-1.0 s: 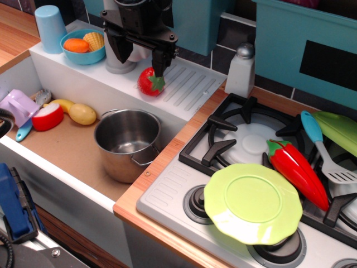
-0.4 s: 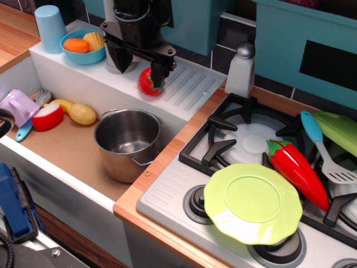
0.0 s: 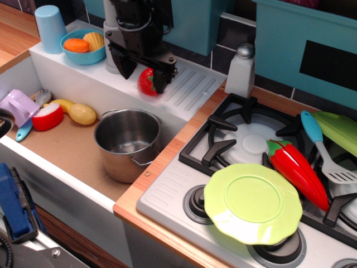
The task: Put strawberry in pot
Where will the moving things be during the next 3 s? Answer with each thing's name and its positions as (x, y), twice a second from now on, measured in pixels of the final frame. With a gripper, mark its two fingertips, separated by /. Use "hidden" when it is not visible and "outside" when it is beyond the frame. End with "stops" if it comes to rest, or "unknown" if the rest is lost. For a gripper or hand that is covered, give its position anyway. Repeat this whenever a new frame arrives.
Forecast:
red toy strawberry: (151, 82) (149, 81) (147, 79) (145, 80) (142, 87) (127, 101) (129, 136)
black robot gripper: (126, 79)/(160, 94) (127, 82)/(158, 95) (127, 85)/(157, 96) (129, 86)/(156, 96) (125, 94)/(155, 102) (110, 108)/(143, 116) (96, 111)/(132, 119)

